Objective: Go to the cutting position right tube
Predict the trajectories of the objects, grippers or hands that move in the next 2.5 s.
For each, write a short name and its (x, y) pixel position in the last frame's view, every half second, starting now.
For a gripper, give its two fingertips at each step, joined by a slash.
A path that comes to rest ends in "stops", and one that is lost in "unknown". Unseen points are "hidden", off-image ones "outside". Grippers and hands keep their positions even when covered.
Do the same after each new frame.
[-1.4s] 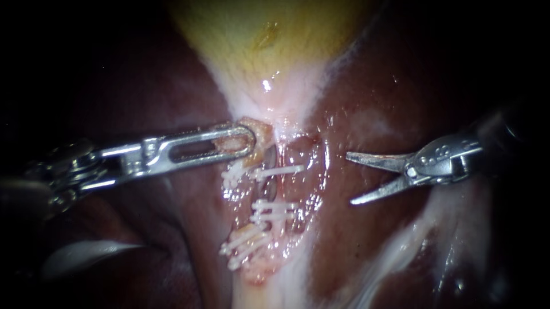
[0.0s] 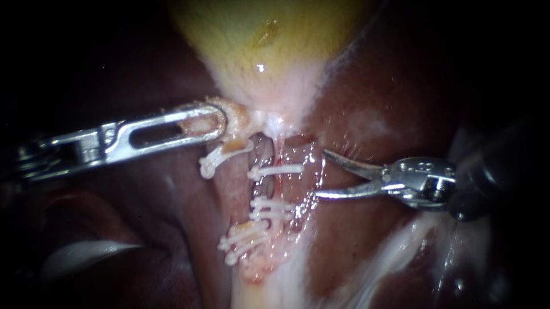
thin red tube with white clips: (278, 185) (278, 185) (278, 185) (275, 185) (269, 185) (260, 184)
right gripper: (323, 152)/(316, 195) (299, 173)/(293, 206) (285, 179)/(267, 204) (274, 183)/(255, 207) (257, 183)/(252, 206) (245, 179)/(243, 208)

